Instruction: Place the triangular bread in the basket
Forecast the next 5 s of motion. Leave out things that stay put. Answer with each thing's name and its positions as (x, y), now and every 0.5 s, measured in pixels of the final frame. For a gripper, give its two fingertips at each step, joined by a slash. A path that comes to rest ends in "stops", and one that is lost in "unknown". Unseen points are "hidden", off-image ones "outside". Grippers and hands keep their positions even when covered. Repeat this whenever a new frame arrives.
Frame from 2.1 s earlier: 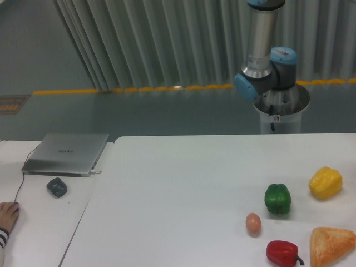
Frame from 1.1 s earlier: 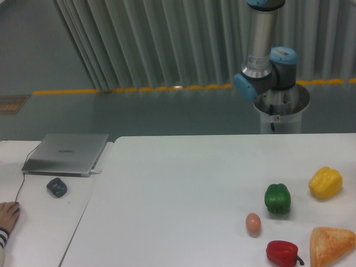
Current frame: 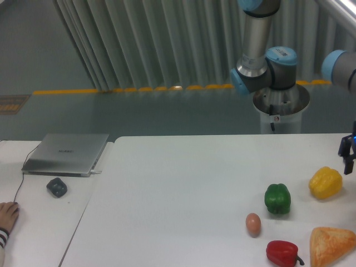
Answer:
triangular bread: (330, 245) (330, 245) (330, 245) (330, 245) (330, 245) (332, 241) (334, 236) (350, 204) hidden hidden hidden
gripper: outside/(348, 173) outside/(340, 193) (351, 229)/(327, 207) (344, 238)/(321, 215) (337, 246)/(315, 223) (330, 240)/(322, 231) (338, 231)/(331, 225) outside/(352, 193) outside outside outside

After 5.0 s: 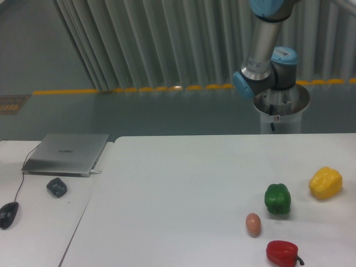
gripper: outside outside outside outside outside outside/(344, 145) (354, 165)/(337, 143) (355, 165)/(339, 143) outside/(340, 143) stops

